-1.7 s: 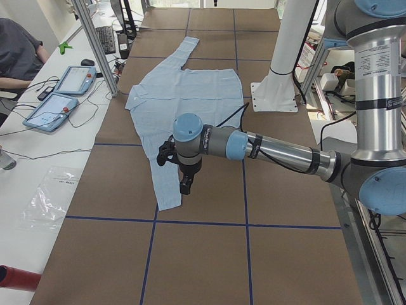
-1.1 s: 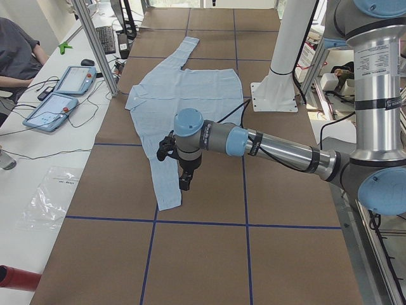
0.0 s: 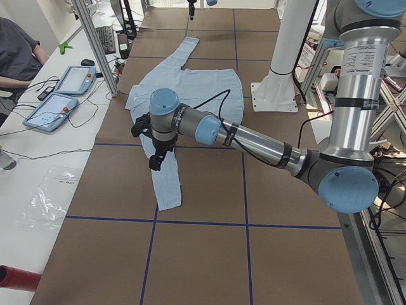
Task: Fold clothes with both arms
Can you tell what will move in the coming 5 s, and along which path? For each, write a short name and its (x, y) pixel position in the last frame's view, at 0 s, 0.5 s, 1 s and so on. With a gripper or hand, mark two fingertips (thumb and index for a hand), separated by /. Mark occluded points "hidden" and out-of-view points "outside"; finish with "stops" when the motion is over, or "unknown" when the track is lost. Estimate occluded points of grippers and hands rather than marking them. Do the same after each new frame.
robot's right gripper: (192, 20)/(190, 15) (190, 35)/(191, 30) (193, 38)/(194, 34) (194, 40)/(195, 36) (195, 41)/(195, 38) (195, 40)/(195, 40) (189, 39)/(189, 39) (175, 44)/(175, 44) (171, 58)/(171, 58) (171, 80)/(171, 80) (180, 95)/(180, 95)

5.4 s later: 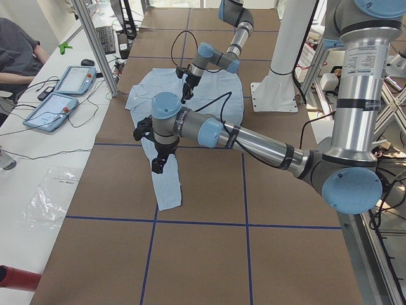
hand on the right: outside outside outside outside outside outside outside outside (22, 54)/(23, 58) (21, 47)/(22, 51) (20, 40)/(22, 43)
robot's left gripper: (160, 171)/(172, 154) (159, 168)/(171, 151) (157, 173)/(169, 157) (161, 193)/(168, 175) (167, 205)/(170, 188) (169, 208)/(173, 192) (171, 209)/(174, 194) (173, 207)/(176, 193) (175, 204)/(176, 196) (174, 191)/(174, 191) (167, 162)/(167, 161)
robot's right gripper: (183, 104)/(182, 102) (181, 103)/(180, 95) (169, 77)/(170, 69) (165, 52)/(164, 44) (166, 32)/(165, 25) (169, 23)/(169, 17) stops

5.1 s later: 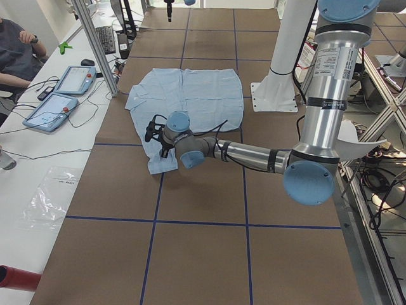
hand on the right: (20, 37)/(22, 41) (21, 41)/(23, 45) (22, 43)/(24, 46) (23, 38)/(24, 42) (23, 34)/(25, 37) (28, 39)/(30, 44) (30, 51)/(33, 56) (30, 57)/(33, 63) (30, 57)/(33, 62) (30, 55)/(32, 60) (28, 51)/(29, 56)
robot's left gripper: (164, 151)/(165, 150) (172, 112)/(172, 111) (178, 92)/(178, 92) (179, 84)/(179, 83) (185, 84)/(185, 84) (192, 84)/(191, 81) (195, 86)/(194, 74) (198, 94)/(199, 81) (207, 105)/(208, 92) (216, 117)/(217, 103) (226, 126)/(226, 113)
robot's right gripper: (170, 22)/(170, 17) (170, 23)/(170, 17) (170, 23)/(170, 17) (170, 23)/(170, 17) (170, 23)/(171, 18) (171, 23)/(171, 18) (171, 24)/(171, 19) (179, 32)/(180, 27) (200, 42)/(201, 36) (217, 53)/(218, 47) (222, 57)/(223, 51)

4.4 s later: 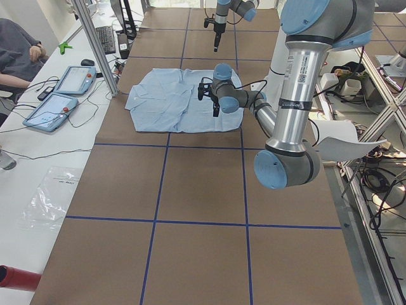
hand on the left: outside outside (38, 59)/(41, 62) (32, 55)/(35, 58) (28, 51)/(31, 54) (26, 49)/(29, 52) (25, 46)/(28, 50) (26, 47)/(28, 50) (27, 48)/(30, 51) (28, 49)/(31, 53) (35, 50)/(38, 53)
hand on the right: (30, 56)/(32, 61) (28, 52)/(30, 57) (25, 48)/(27, 53) (24, 46)/(26, 51) (23, 45)/(26, 50) (22, 43)/(25, 48) (22, 42)/(24, 47) (23, 42)/(26, 47) (25, 44)/(28, 49) (28, 45)/(30, 50) (33, 46)/(36, 51)
robot's left gripper: (214, 116)/(215, 102) (225, 125)/(225, 112) (232, 130)/(231, 119) (235, 130)/(235, 125) (235, 127)/(235, 127) (235, 125)/(235, 125) (235, 120)/(235, 120) (236, 118)/(236, 118) stops
robot's right gripper: (215, 52)/(217, 46) (222, 57)/(223, 51) (223, 57)/(224, 51) (223, 57)/(224, 51) (224, 57)/(225, 52) (226, 60)/(227, 54) (230, 67)/(231, 61) (231, 71)/(232, 66) (231, 72)/(231, 68) stops

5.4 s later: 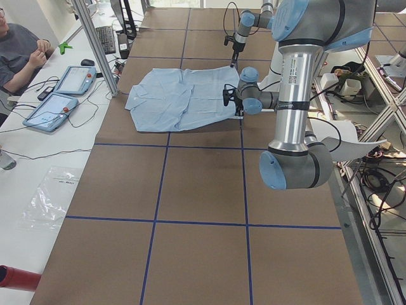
light blue long-sleeved shirt: (185, 99) (193, 96) (201, 94) (207, 92) (203, 92) (198, 93) stops
hand on the left: (42, 50)/(45, 54) (45, 51)/(48, 55) (47, 52)/(51, 56) stops
hand on the right: (39, 48)/(42, 51) (41, 48)/(45, 52) (44, 49)/(48, 53) stops
robot's left gripper: (236, 115)/(236, 115) (249, 103)/(249, 103) (265, 86)/(265, 86) (245, 85)/(245, 85) (221, 80)/(221, 80) (201, 89)/(201, 89) (191, 104)/(191, 104) (188, 113)/(188, 113) (185, 113)/(185, 113) (184, 113)/(184, 112) (189, 115)/(191, 104)
robot's right gripper: (231, 67)/(231, 67) (244, 51)/(244, 51) (258, 34)/(258, 34) (240, 33)/(240, 33) (218, 29)/(218, 29) (198, 39)/(198, 39) (189, 52)/(189, 52) (189, 58)/(189, 58) (190, 58)/(190, 58) (190, 59)/(191, 57) (187, 56)/(190, 49)

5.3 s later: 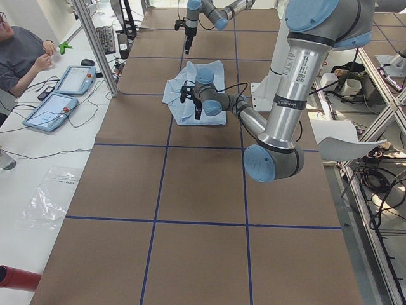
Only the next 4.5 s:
light blue long-sleeved shirt: (197, 94) (197, 94) (197, 94) (196, 97) (195, 101) (193, 105) (187, 108) (180, 112) (176, 114) (176, 114)
robot's left gripper: (197, 119)/(199, 105) (211, 122)/(211, 109) (220, 124)/(219, 112) (222, 120)/(222, 118) (219, 124)/(219, 124) (188, 131)/(188, 131) (150, 130)/(150, 130) (136, 130)/(139, 125) (141, 132)/(147, 120) (143, 133)/(149, 120)
robot's right gripper: (187, 54)/(190, 47) (187, 54)/(189, 47) (187, 54)/(189, 47) (187, 54)/(189, 47) (187, 54)/(189, 47) (187, 55)/(189, 48) (187, 56)/(190, 49) (188, 61)/(191, 55) (184, 76)/(190, 70) (183, 87)/(190, 82)

